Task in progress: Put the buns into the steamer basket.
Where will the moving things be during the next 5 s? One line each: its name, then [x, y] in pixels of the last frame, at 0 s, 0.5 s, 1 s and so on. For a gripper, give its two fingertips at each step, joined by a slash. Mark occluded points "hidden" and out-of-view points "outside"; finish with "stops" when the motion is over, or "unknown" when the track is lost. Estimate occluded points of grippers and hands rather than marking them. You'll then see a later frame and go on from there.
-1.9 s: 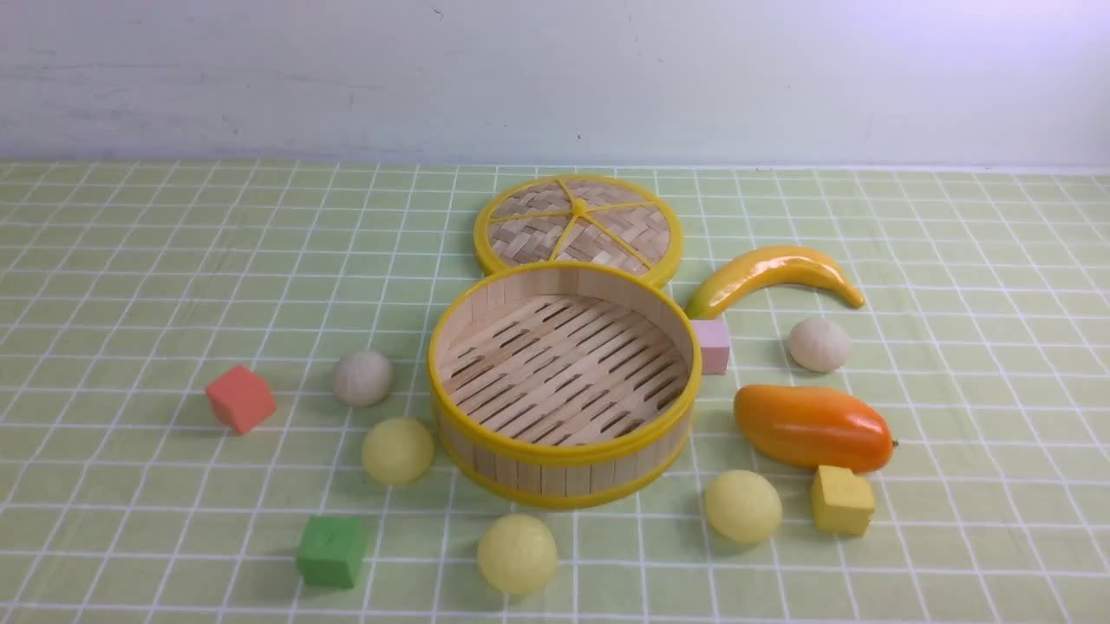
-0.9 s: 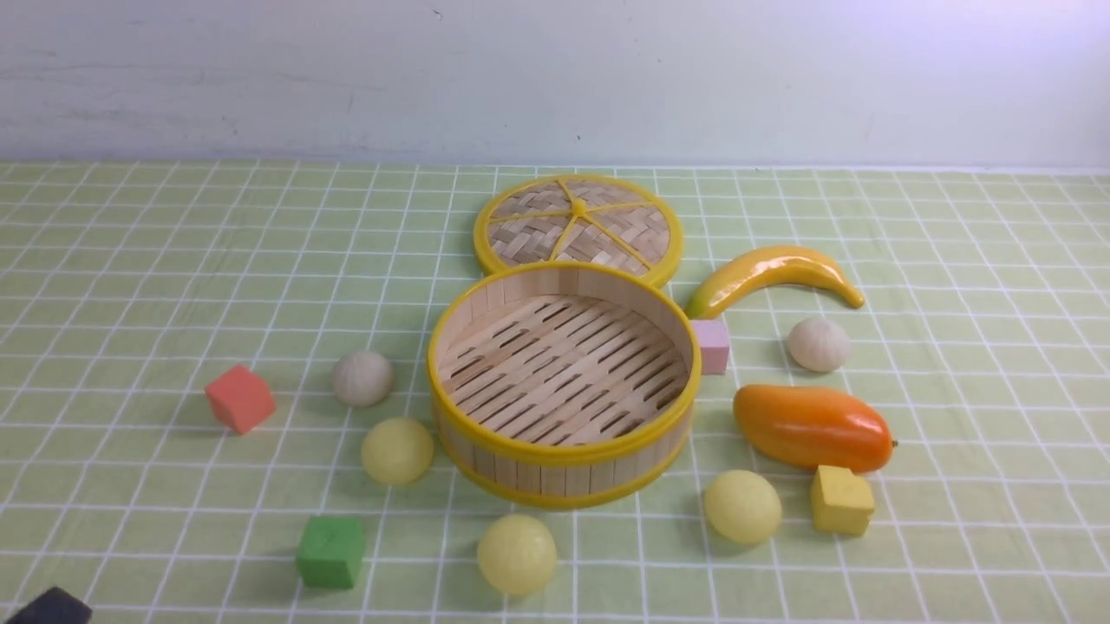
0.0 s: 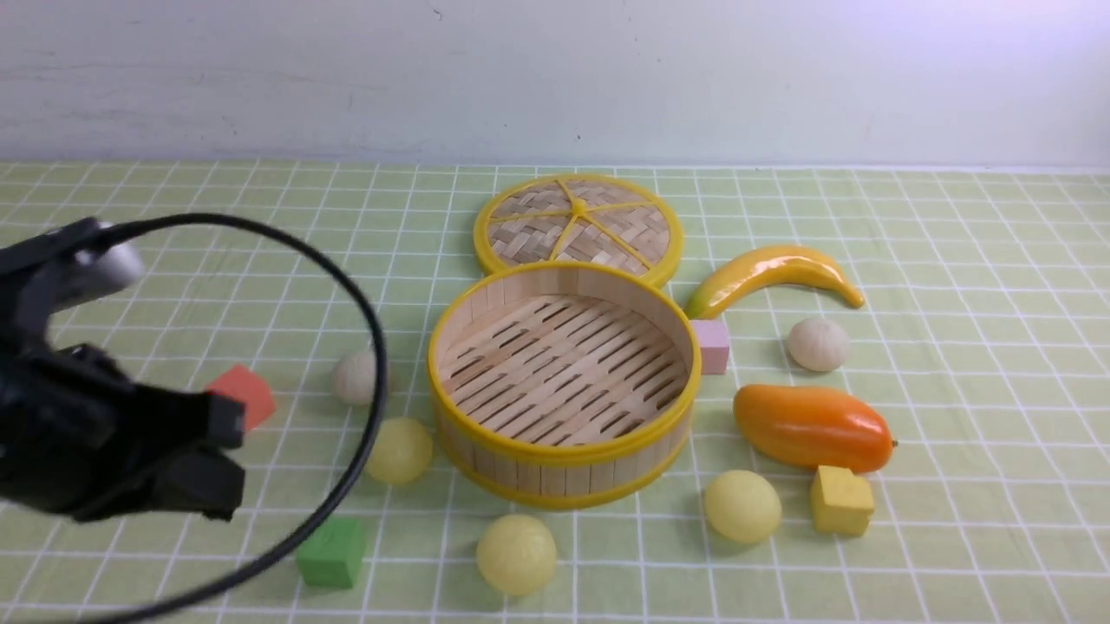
white bun: [363, 378] [363, 378] [363, 378] [363, 378] [371, 321] [493, 338] [496, 341] [496, 341] [496, 341] [496, 341] hidden
yellow bun: [397, 451] [397, 451] [397, 451] [397, 451] [397, 451] [397, 451] [397, 451] [397, 451] [397, 451] [395, 453] [456, 387]
robot's left gripper: [213, 500]/[213, 500] [352, 369]/[352, 369] [350, 343]/[381, 349] [360, 353]/[388, 358] [383, 303]/[383, 303] [504, 313]/[507, 315] [446, 256]/[508, 275] [382, 430]/[383, 430] [382, 425]/[421, 437] [393, 435]/[414, 443] [414, 363]/[414, 363]

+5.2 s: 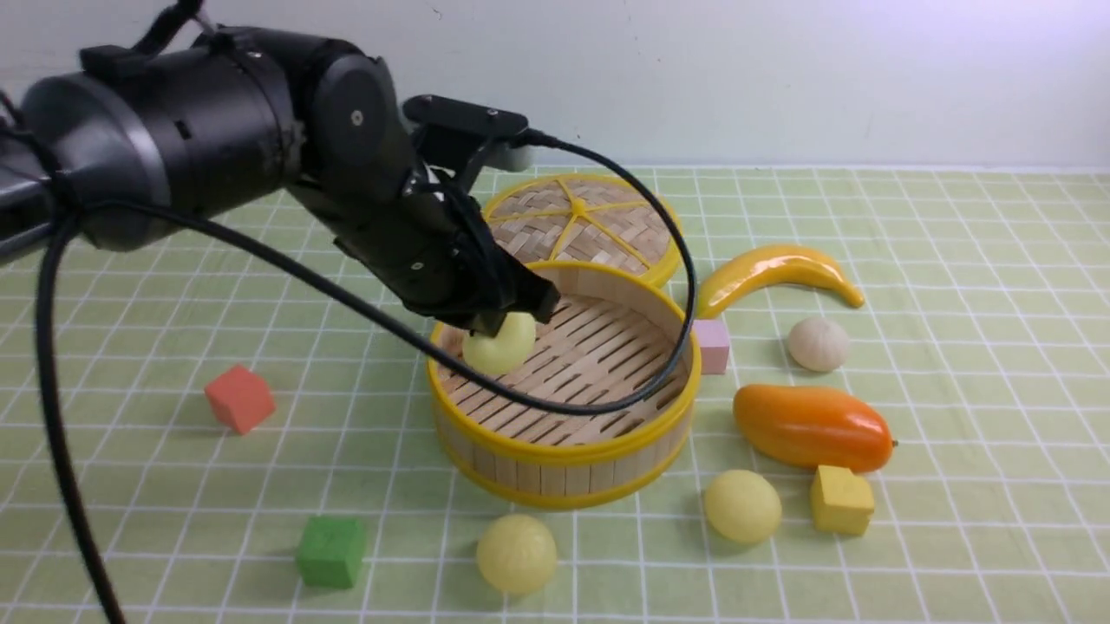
yellow bun: [498, 341] hidden hidden hidden hidden [519, 400] stops
yellow bun: [517, 553] [517, 553] [517, 553] [533, 521] [561, 468] [589, 415] [606, 406] [602, 414] [610, 418] stops
robot's left gripper: [488, 322]/[488, 322] [509, 371]/[538, 382] [499, 451]/[519, 460] [518, 517]/[560, 539] [521, 530]/[555, 549] [531, 478]/[531, 478] [617, 394]/[618, 395] [574, 384]/[623, 407] [526, 265]/[542, 269] [285, 469]/[285, 469] outside

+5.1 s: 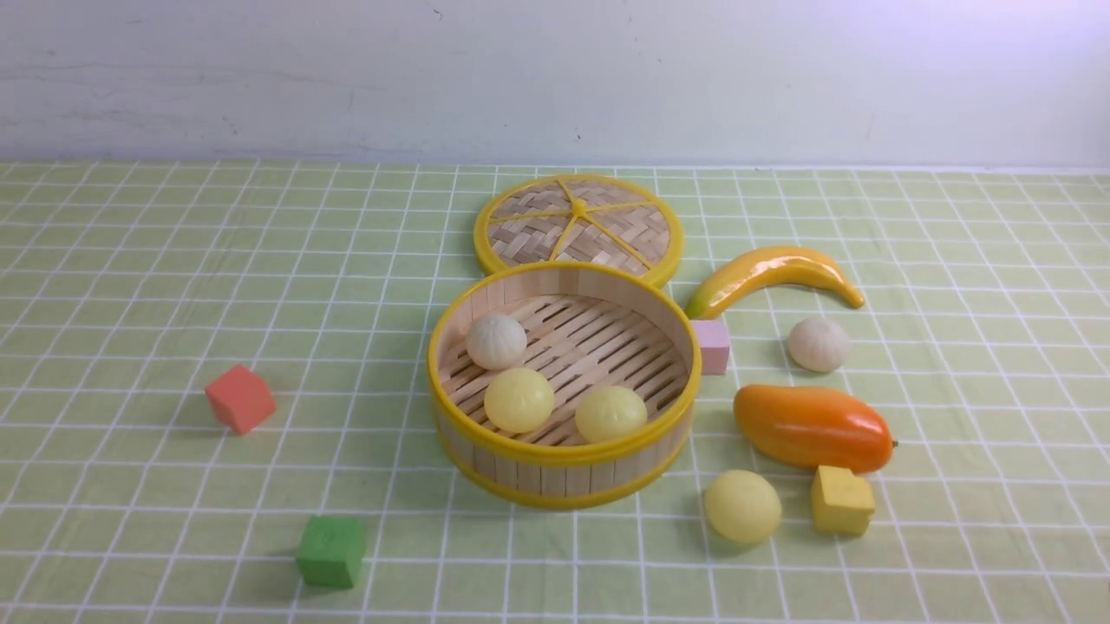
yellow bun: [742, 506] [742, 506] [742, 506] [748, 505] [703, 389] [648, 349] stops
white bun: [819, 343] hidden hidden hidden [819, 343] [819, 343] [819, 343] [819, 343] [819, 343] [824, 332] [663, 296]
robot's right gripper: outside [910, 523]/[916, 523] [738, 483]/[776, 478] [733, 481]/[757, 478] [721, 381]/[724, 381] [642, 325]/[650, 323] [625, 328]/[677, 313] [830, 302]/[873, 302] [807, 319]/[846, 320] [826, 326]/[831, 326] [665, 252]/[669, 251]

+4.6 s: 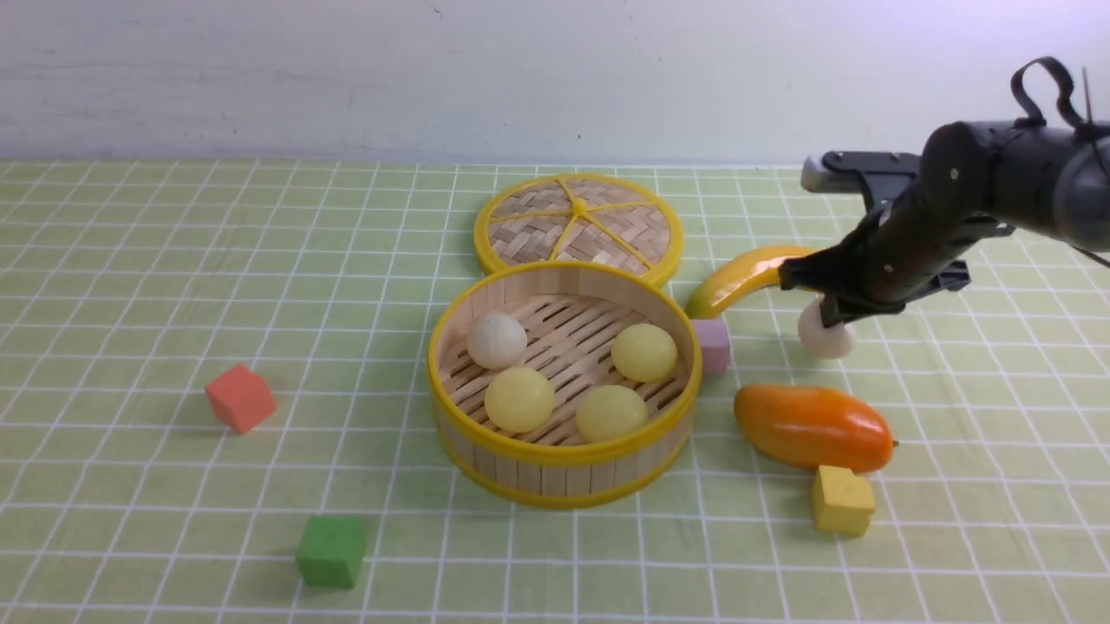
white bun: [826, 329] [623, 288] [602, 307] [586, 322] stops
robot's right gripper: [831, 315]/[835, 315] [627, 270]/[632, 269] [565, 313]/[594, 307] [672, 267]/[713, 255] [967, 434]/[967, 434] outside outside stops

